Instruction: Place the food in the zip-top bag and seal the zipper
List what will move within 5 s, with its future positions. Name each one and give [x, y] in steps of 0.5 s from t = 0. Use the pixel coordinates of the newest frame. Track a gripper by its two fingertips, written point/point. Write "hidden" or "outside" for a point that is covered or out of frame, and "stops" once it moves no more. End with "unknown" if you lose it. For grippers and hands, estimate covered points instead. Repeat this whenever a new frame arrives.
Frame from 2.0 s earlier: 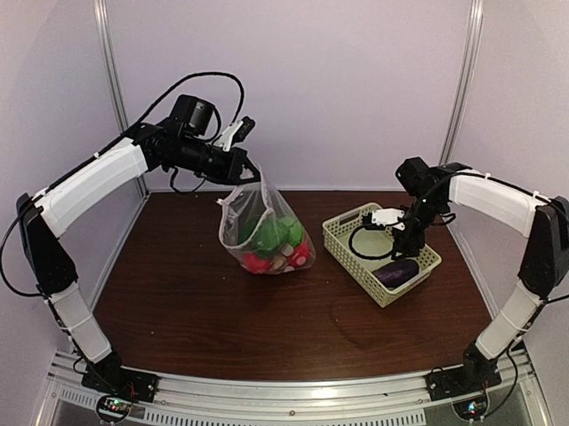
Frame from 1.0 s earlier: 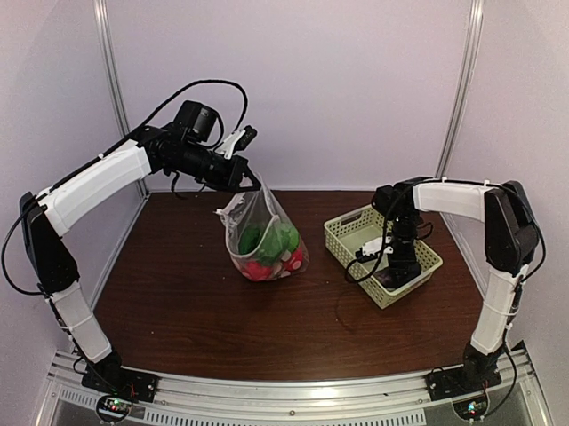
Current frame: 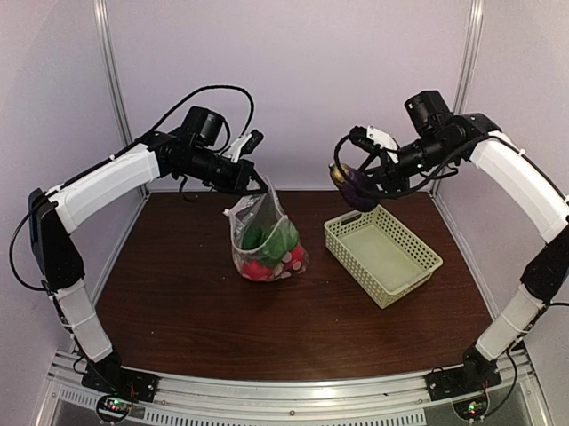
clear zip-top bag with toy food: [266, 237] [266, 238] [268, 238] [269, 238] [269, 238] [269, 238] [269, 238] [270, 237] [269, 236] [269, 235] [245, 227]
purple eggplant: [355, 187] [266, 167] [255, 194] [251, 218] [256, 238] [255, 235] [249, 230] [249, 222] [248, 230] [247, 229] [241, 204]
robot's left gripper: [266, 191]/[267, 191] [269, 192]/[269, 192] [268, 189]/[268, 189] [266, 188]/[267, 188] [266, 189]/[266, 189] [266, 189]/[266, 190] [266, 189]/[266, 190] [266, 189]/[266, 189] [264, 188]/[264, 188] [263, 188]/[264, 188] [231, 173]/[231, 173]
robot's right gripper: [357, 194]/[359, 174] [274, 174]/[272, 153] [254, 212]/[251, 187] [255, 228]/[251, 202] [260, 237]/[254, 199] [261, 271]/[251, 246] [255, 279]/[246, 249] [251, 253]/[249, 239] [254, 255]/[253, 251] [252, 262]/[248, 241] [249, 203]/[249, 202]

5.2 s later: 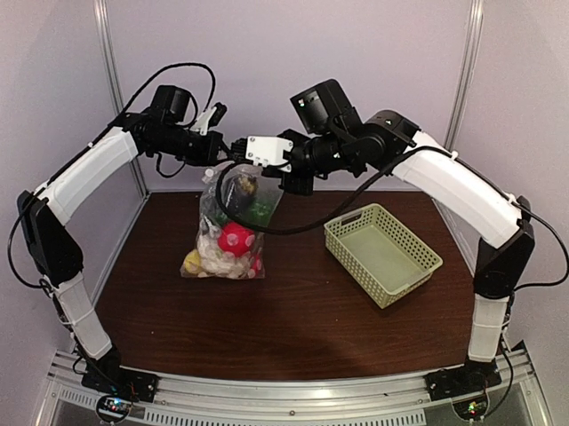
clear zip-top bag with toy food: [231, 223] [269, 212] [269, 235] [269, 233] [268, 232] [269, 231] [280, 235] [286, 238] [288, 240] stops
purple eggplant: [238, 191] [260, 207] [260, 225] [263, 224] [263, 223] [263, 223] [271, 227] [274, 230] [277, 232] stops
robot's left gripper: [234, 159]/[234, 159] [253, 171]/[253, 171] [264, 188]/[264, 187] [264, 189]/[265, 188] [265, 189]/[265, 189] [267, 192]/[267, 192] [208, 205]/[222, 218] [221, 233]/[233, 242] [240, 219]/[243, 225] [244, 221]/[247, 229] [250, 235]/[253, 241]
robot's right gripper: [263, 175]/[263, 175] [263, 194]/[263, 194] [276, 228]/[278, 206] [324, 206]/[331, 174] [306, 225]/[309, 199] [295, 208]/[295, 205] [309, 195]/[309, 195] [317, 201]/[317, 201] [320, 206]/[320, 205] stops

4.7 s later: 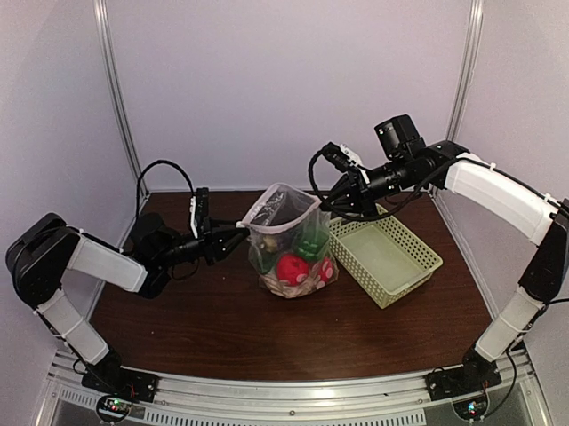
clear zip-top bag with toy food: [290, 241] [290, 242] [291, 241] [281, 237] [259, 245] [234, 260] [269, 237] [264, 254] [261, 256] [263, 248] [266, 243]
purple eggplant: [279, 233] [280, 234] [280, 234] [273, 231] [260, 233] [247, 238] [268, 221] [260, 241] [258, 243] [256, 240] [256, 237]
robot's left gripper: [246, 224]/[248, 231] [250, 237]/[252, 242] [248, 233]/[249, 236] [242, 223]/[242, 224] [233, 193]/[233, 194] [232, 204]/[232, 205] [232, 196]/[233, 196] [227, 227]/[227, 227] [222, 224]/[222, 225] [215, 220]/[216, 220] [210, 222]/[210, 223]
robot's right gripper: [321, 207]/[321, 206] [321, 207]/[321, 205] [321, 207]/[321, 205] [322, 207]/[322, 204] [343, 181]/[343, 179] [332, 200]/[332, 184] [320, 208]/[320, 188] [325, 220]/[326, 202] [300, 204]/[299, 192] [300, 196]/[300, 196] [324, 193]/[324, 192]

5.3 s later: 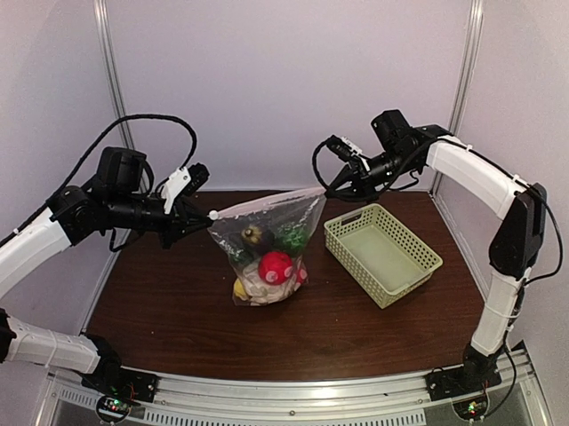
clear zip-top bag with toy food: [269, 242] [268, 246] [267, 248] [266, 249] [265, 251] stops
purple eggplant: [258, 238] [256, 240] [253, 242] [252, 245] stops
robot's right gripper: [327, 195]/[327, 195] [303, 197]/[299, 175] [244, 214]/[243, 190] [224, 222]/[223, 200] [216, 225]/[215, 209] [214, 221]/[214, 217] [216, 221]/[216, 219] [222, 222]/[221, 220] [231, 214]/[231, 204] [225, 225]/[225, 204] [218, 222]/[218, 206]

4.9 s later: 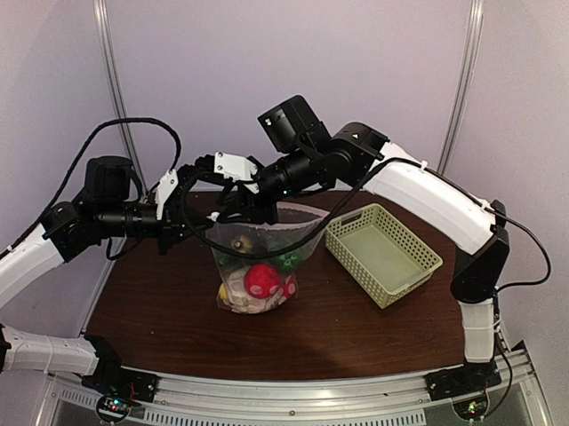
clear zip-top bag with toy food: [263, 253] [262, 254] [261, 255] [260, 256] [260, 257] [262, 256] [265, 255] [265, 255] [262, 255] [258, 257] [253, 260]
purple eggplant: [248, 244] [247, 244] [246, 245] [245, 245] [244, 246] [248, 246] [251, 247] [251, 247] [249, 248] [248, 255] [246, 262]
robot's left gripper: [212, 222]/[212, 223] [212, 223]/[212, 223] [209, 222]/[209, 223] [203, 223]/[203, 224] [202, 222]/[202, 223] [202, 221]/[203, 222] [205, 221]/[205, 222] [205, 221]/[205, 221] [205, 217]/[206, 218] [238, 144]/[239, 144] [219, 189]/[224, 193]
robot's right gripper: [218, 221]/[219, 205] [214, 219]/[214, 212] [215, 218]/[215, 216] [231, 219]/[231, 217] [265, 215]/[264, 213] [296, 212]/[296, 210] [314, 207]/[314, 206] [322, 206]/[322, 205] [331, 212]/[331, 197] [365, 168]/[379, 145] [392, 177]/[416, 158]

